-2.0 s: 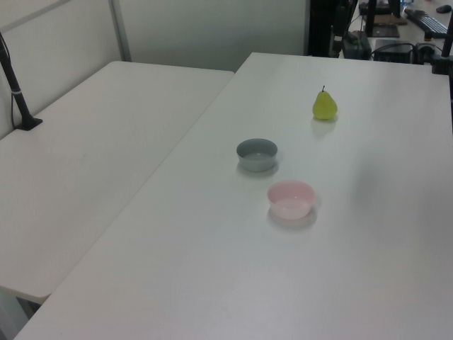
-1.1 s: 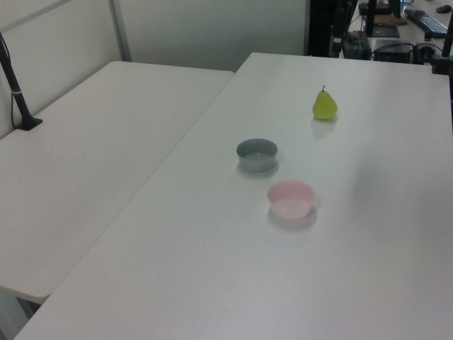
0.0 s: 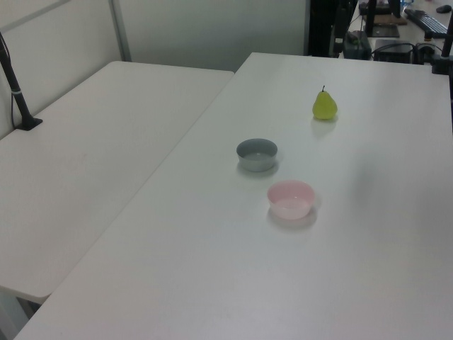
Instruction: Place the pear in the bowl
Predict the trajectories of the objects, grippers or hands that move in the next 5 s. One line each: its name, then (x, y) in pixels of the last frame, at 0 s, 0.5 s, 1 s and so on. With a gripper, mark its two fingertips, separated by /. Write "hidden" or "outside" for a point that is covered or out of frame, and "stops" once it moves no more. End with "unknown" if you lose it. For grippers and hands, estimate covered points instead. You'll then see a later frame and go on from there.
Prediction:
green pear: (325, 106) (325, 106) (325, 106) (325, 106) (325, 106) (325, 106) (325, 107) (325, 105) (327, 86) (333, 65) (342, 47)
gripper: (340, 41)/(337, 52) (338, 40)/(343, 51) (341, 35)/(345, 48) (336, 42)/(336, 56) (334, 59)/(333, 73) (328, 87)/(326, 100) (326, 98)/(324, 111) (325, 102)/(324, 111) (328, 82)/(326, 90) (332, 59)/(331, 67) (341, 45)/(341, 51)

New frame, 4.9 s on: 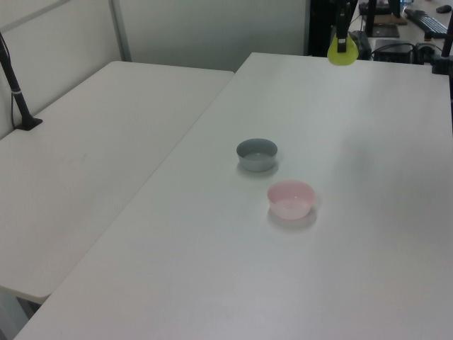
green pear: (343, 49) (341, 43) (337, 64) (326, 88) (313, 118) (298, 154) (293, 176) (291, 190) (288, 194) stops
gripper: (342, 45)/(341, 52) (342, 38)/(342, 44) (336, 60)/(336, 67) (328, 83)/(328, 90) (315, 113)/(315, 122) (296, 151)/(294, 161) (292, 172)/(290, 183) (291, 183)/(289, 195) (292, 179)/(289, 198) (295, 165)/(293, 185) (316, 119)/(312, 137)

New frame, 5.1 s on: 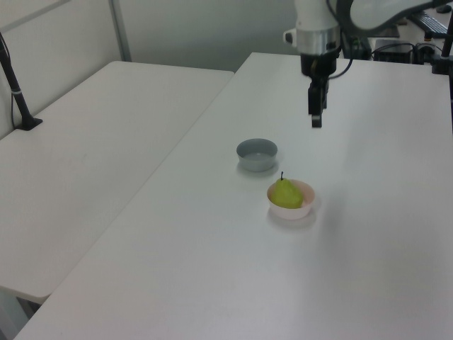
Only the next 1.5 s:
gripper: (322, 110)/(317, 127) (342, 71)/(334, 85) (351, 47)/(342, 59) (343, 40)/(338, 53)

